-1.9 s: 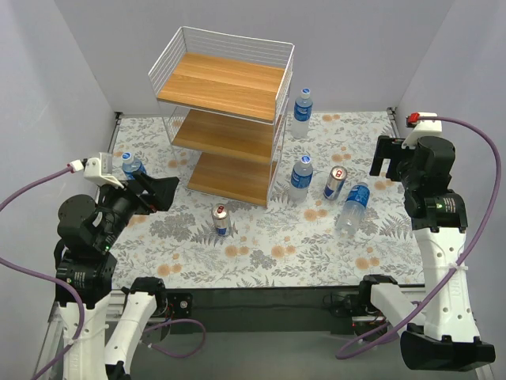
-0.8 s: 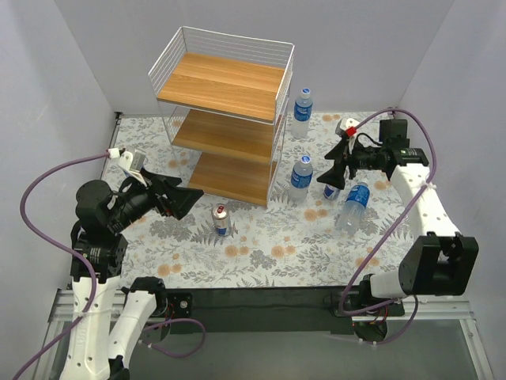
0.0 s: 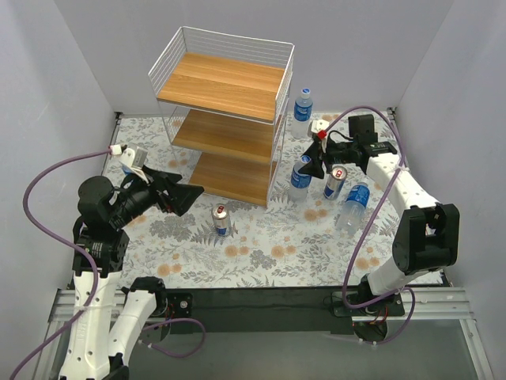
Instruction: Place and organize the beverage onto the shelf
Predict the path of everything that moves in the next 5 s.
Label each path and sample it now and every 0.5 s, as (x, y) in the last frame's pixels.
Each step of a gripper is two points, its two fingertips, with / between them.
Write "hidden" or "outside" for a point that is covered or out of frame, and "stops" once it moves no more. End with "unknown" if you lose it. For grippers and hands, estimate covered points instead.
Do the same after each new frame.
clear bottle with blue label: (300, 180) (300, 180) (303, 183) (302, 211) (299, 219) (297, 220) (296, 217) (279, 221) (257, 180) (238, 105) (220, 59)
robot's left gripper: (182, 175)/(203, 186) (186, 175)/(206, 184) (212, 183)/(226, 193) (277, 205)/(292, 232) (291, 197)/(308, 228) (292, 199)/(309, 229) (299, 204)/(309, 222) (289, 209)/(298, 224) (257, 182)/(270, 197) (231, 87)/(254, 96) (209, 48)/(231, 49)
robot's right gripper: (298, 171)/(301, 157) (299, 168)/(301, 158) (302, 171)/(304, 162) (303, 200)/(305, 189) (299, 214)/(300, 203) (298, 209)/(299, 197) (296, 205)/(297, 194) (294, 209)/(298, 175) (320, 150)/(350, 131) (342, 141)/(375, 133) (339, 145)/(370, 136)

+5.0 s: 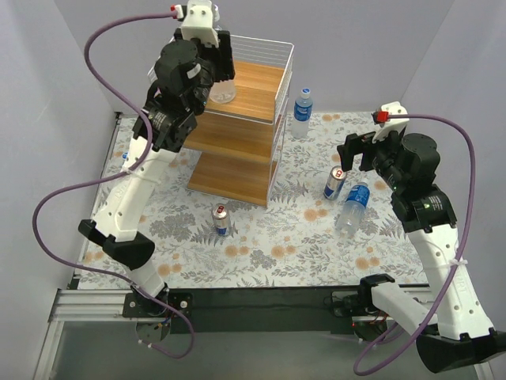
clear bottle with blue label: (219, 56) (191, 38) (194, 33) (194, 34) (191, 35) stops
robot's left gripper: (206, 46)/(227, 47) (176, 31)/(197, 29) (178, 24)/(198, 23) (172, 24)/(198, 23) (166, 18)/(200, 16) (148, 12)/(186, 9) (142, 86)/(177, 86) (160, 162)/(187, 163) (166, 171)/(190, 170) (169, 170)/(193, 168) (177, 168)/(199, 167)
robot's right gripper: (339, 146)/(371, 136) (339, 148)/(370, 139) (339, 150)/(370, 141) (339, 149)/(369, 141) (338, 150)/(369, 142) (332, 156)/(360, 140) (325, 159)/(349, 143) (309, 119)/(331, 111) (301, 98)/(319, 93) (300, 93)/(313, 90) (301, 95)/(307, 92)

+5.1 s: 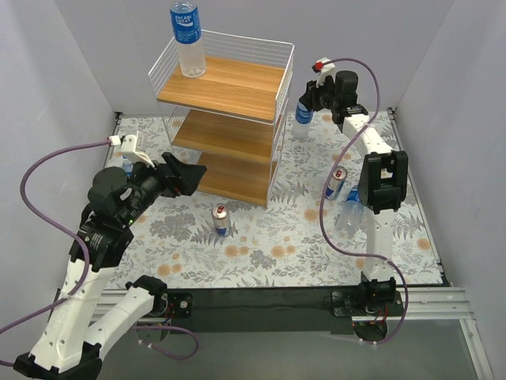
clear bottle with blue label: (303, 116) (314, 140) (319, 188) (315, 207) (315, 209) (314, 207) (303, 206) (261, 180) (221, 118) (203, 64) (173, 51)
robot's left gripper: (183, 165)/(206, 166) (218, 165)/(236, 179) (267, 182)/(281, 208) (303, 204)/(315, 233) (307, 191)/(324, 220) (311, 192)/(326, 217) (302, 202)/(312, 218) (259, 178)/(273, 193) (223, 101)/(246, 113) (197, 54)/(219, 58) (159, 43)/(180, 44)
robot's right gripper: (302, 98)/(308, 95) (311, 120)/(317, 115) (314, 167)/(318, 159) (311, 189)/(314, 180) (310, 193)/(313, 183) (308, 193)/(311, 183) (305, 200)/(314, 173) (315, 168)/(338, 142) (325, 157)/(353, 139) stops

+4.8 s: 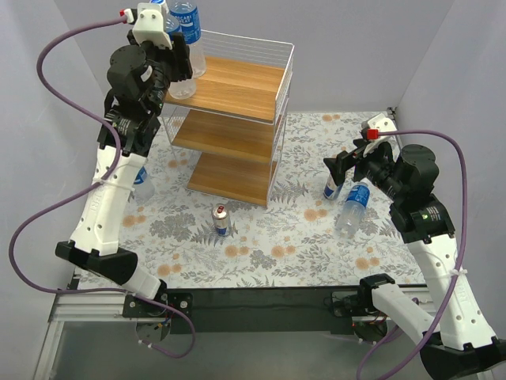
robot's left gripper: (166, 44)/(188, 46) (164, 43)/(184, 44) (162, 41)/(189, 43) (153, 22)/(187, 24) (136, 15)/(174, 19) (134, 62)/(169, 65) (153, 117)/(182, 118) (181, 156)/(203, 156) (191, 162)/(210, 164) (200, 165)/(216, 167) (212, 171)/(226, 173)
robot's right gripper: (325, 157)/(353, 141) (326, 157)/(353, 141) (324, 157)/(352, 141) (321, 159)/(346, 142) (317, 164)/(340, 142) (314, 170)/(334, 145) (320, 179)/(343, 162) (361, 180)/(386, 185) (355, 188)/(374, 199) (354, 190)/(370, 200) (356, 192)/(369, 200)

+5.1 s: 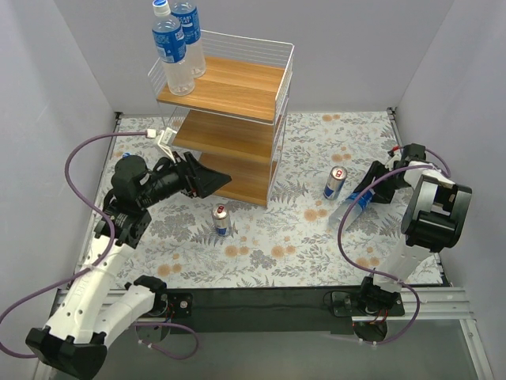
clear bottle with blue label: (353, 207) (361, 218) (354, 214) (347, 214) (338, 217) (334, 219) (328, 221) (316, 223) (295, 221) (281, 138) (261, 68)
robot's left gripper: (218, 174)/(231, 177) (249, 196)/(263, 203) (279, 212)/(294, 225) (305, 214)/(319, 236) (319, 218)/(332, 241) (328, 211)/(342, 234) (333, 219)/(341, 233) (313, 223)/(321, 238) (294, 215)/(303, 233) (283, 120)/(302, 138) (251, 57)/(275, 67)
robot's right gripper: (356, 192)/(369, 201) (363, 200)/(376, 209) (363, 191)/(376, 195) (357, 199)/(370, 199) (342, 206)/(354, 199) (334, 214)/(344, 201) (331, 219)/(340, 204) (329, 218)/(341, 191) (334, 199)/(352, 177) (337, 196)/(357, 178) (338, 196)/(359, 180)

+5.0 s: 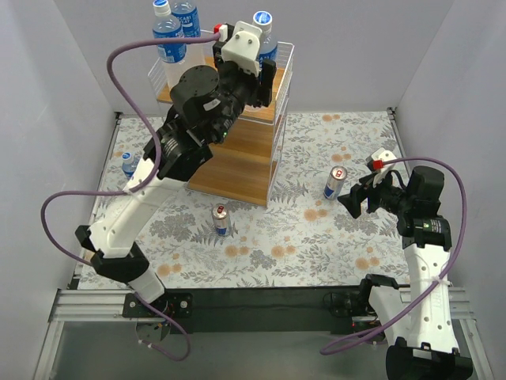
clear bottle with blue label: (260, 63) (224, 45) (227, 39) stops
robot's left gripper: (251, 57)/(275, 67) (214, 45)/(237, 48) (216, 38)/(238, 40) (211, 35)/(237, 37) (206, 19)/(238, 19) (194, 1)/(231, 1) (164, 5)/(204, 9) (167, 95)/(200, 98) (133, 150)/(158, 137) (121, 170)/(141, 153) (123, 159)/(134, 150)
robot's right gripper: (338, 196)/(359, 180) (338, 196)/(358, 180) (337, 196)/(357, 181) (336, 197)/(356, 182) (336, 196)/(356, 181) (335, 197)/(354, 181) (328, 208)/(342, 187) (320, 217)/(329, 193) (318, 219)/(327, 194) stops

